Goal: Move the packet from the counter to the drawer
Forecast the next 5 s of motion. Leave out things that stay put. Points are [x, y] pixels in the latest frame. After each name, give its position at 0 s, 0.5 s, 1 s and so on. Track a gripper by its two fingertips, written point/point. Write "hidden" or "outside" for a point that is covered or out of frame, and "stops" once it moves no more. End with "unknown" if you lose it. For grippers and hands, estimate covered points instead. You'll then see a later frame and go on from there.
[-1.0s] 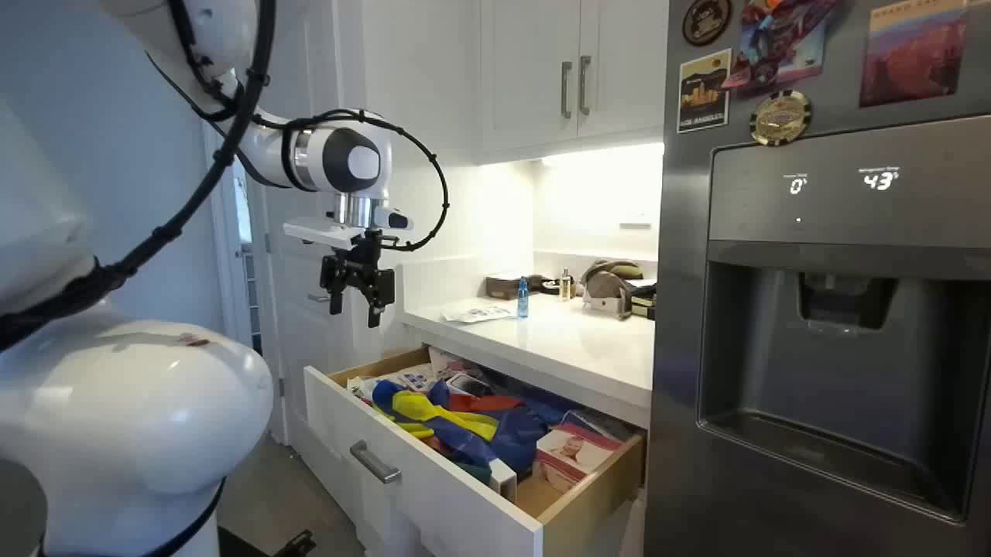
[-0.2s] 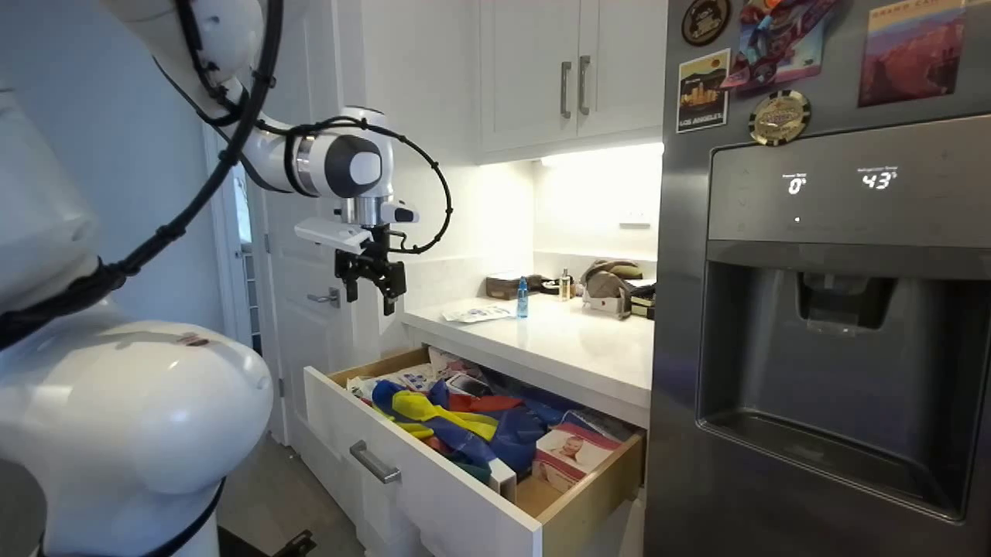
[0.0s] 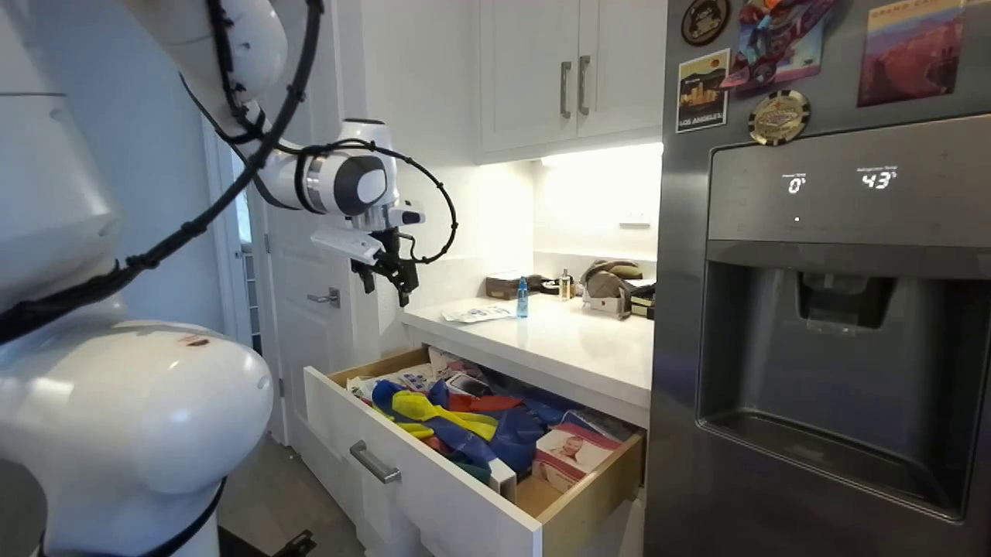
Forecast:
white and blue packet: [478, 314] [478, 314] [478, 314] [478, 314] [478, 314] [478, 314] [478, 314] [478, 314] [478, 314] [468, 316] [451, 319]
gripper: [405, 304]/[372, 293] [429, 306]/[403, 293] [448, 306]/[430, 289] [452, 310]/[438, 292] [459, 315]/[447, 298] [461, 323]/[449, 305] [464, 323]/[452, 305] [464, 326]/[452, 309] [463, 322]/[458, 315] [461, 319]/[461, 319] [446, 315]/[446, 315]

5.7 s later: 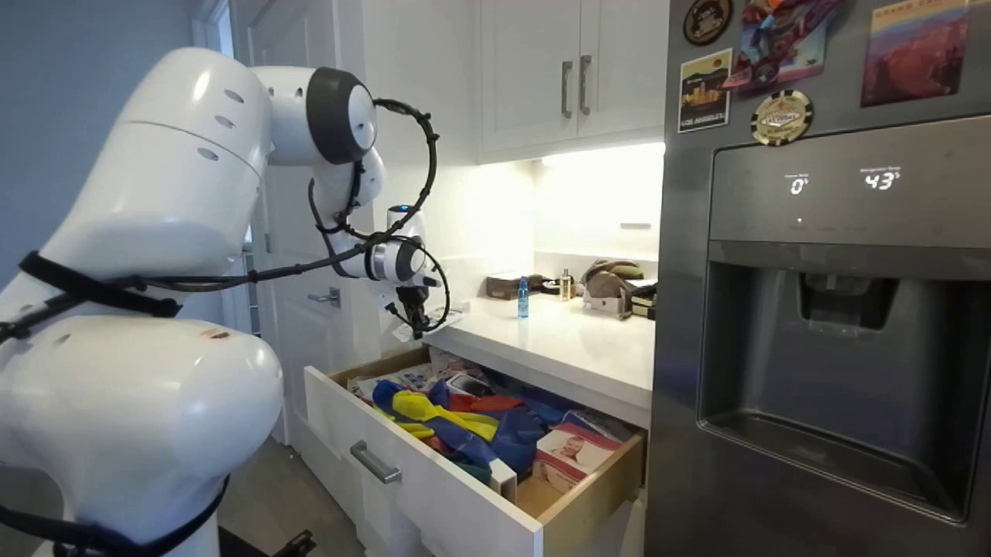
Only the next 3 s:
white and blue packet: [427, 323] [386, 371] stops
gripper: [420, 338]/[419, 337] [382, 376]/[382, 376] [366, 390]/[366, 389] [384, 354]/[384, 354] [394, 336]/[385, 325] [413, 332]/[394, 322] [415, 329]/[395, 323]

